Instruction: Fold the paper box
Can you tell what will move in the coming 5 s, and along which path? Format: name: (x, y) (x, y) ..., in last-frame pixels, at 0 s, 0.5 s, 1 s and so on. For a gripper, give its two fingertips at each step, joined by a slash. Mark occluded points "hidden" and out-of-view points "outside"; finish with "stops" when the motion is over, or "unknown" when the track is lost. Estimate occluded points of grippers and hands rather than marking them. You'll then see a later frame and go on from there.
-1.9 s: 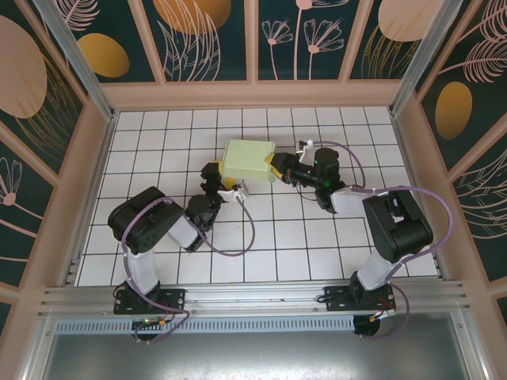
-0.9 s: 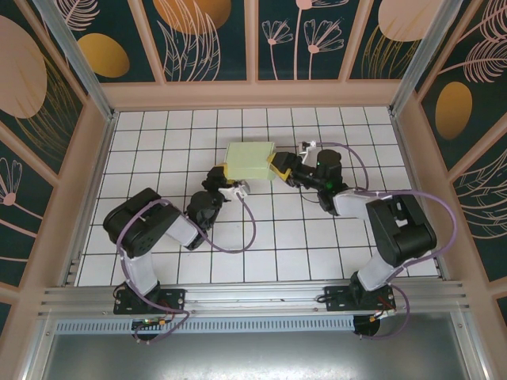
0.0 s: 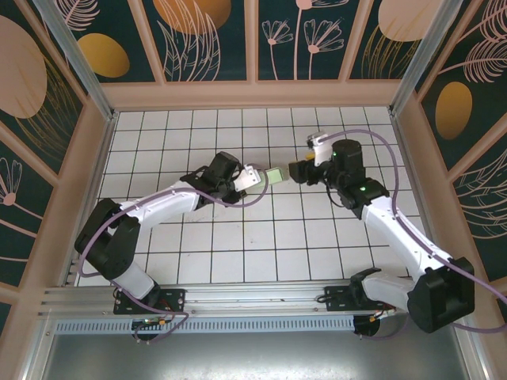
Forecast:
light green paper box: (264, 179) (257, 188) (256, 191) (256, 193) (257, 194) (260, 192) stops
robot's left gripper: (239, 183)/(243, 190) (231, 194)/(234, 202) (231, 197)/(234, 204) (232, 197)/(235, 204) (233, 195)/(237, 203) (237, 193)/(241, 201) (239, 192)/(243, 201) (239, 181)/(251, 200) (229, 174)/(243, 183) (236, 189)/(241, 192) (238, 188)/(239, 188)
robot's right gripper: (291, 164)/(306, 157) (280, 173)/(289, 166) (274, 182)/(280, 176) (278, 182)/(278, 182) (277, 178)/(278, 178) (282, 180)/(283, 180) stops

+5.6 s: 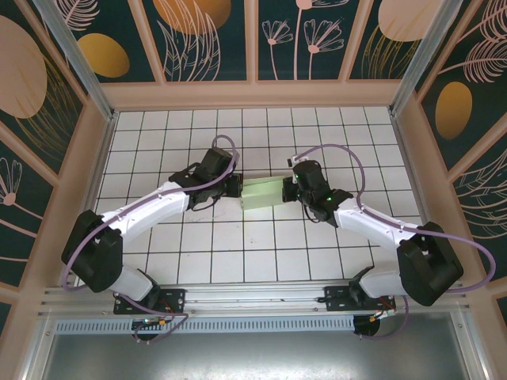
robot's left gripper: (240, 184)/(240, 184) (239, 180)/(240, 180) (239, 183)/(240, 183) (238, 186)/(239, 186) (239, 188)/(240, 188) (239, 190)/(244, 191) (235, 189)/(257, 195) (238, 189)/(250, 189) (244, 186)/(249, 186) stops
robot's right gripper: (287, 181)/(287, 181) (286, 185)/(286, 185) (286, 189)/(286, 188) (279, 182)/(294, 178) (277, 174)/(291, 177) (284, 188)/(294, 192) (284, 188)/(294, 192) (284, 189)/(294, 193) (282, 190)/(292, 193) (291, 192)/(297, 195) (289, 189)/(293, 192)

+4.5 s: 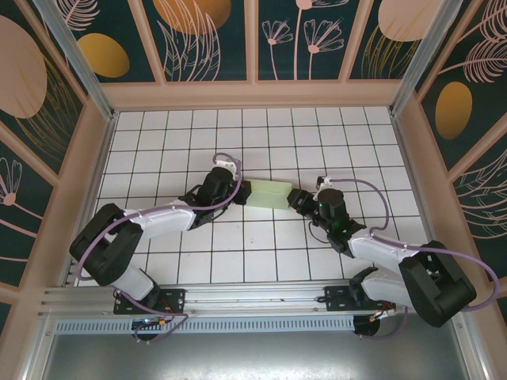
light green paper box: (268, 195) (269, 192) (267, 192) (268, 194) (269, 195) (269, 193) hidden hidden hidden (265, 174) (265, 174)
robot's left gripper: (245, 186)/(248, 186) (235, 185)/(252, 186) (243, 186)/(246, 185) (233, 187)/(251, 187) (217, 168)/(240, 166) (200, 176)/(223, 173) (199, 179)/(222, 177) (198, 180)/(222, 178) (188, 185)/(211, 178) (188, 186)/(210, 179) (169, 159)/(196, 158)
robot's right gripper: (290, 192)/(297, 195) (289, 189)/(293, 192) (291, 189)/(291, 189) (281, 177)/(302, 176) (269, 186)/(283, 165) (249, 194)/(253, 174) (251, 194)/(252, 184) (252, 190)/(253, 180) (252, 171)/(254, 160) (245, 176)/(247, 158) (254, 159)/(273, 136)

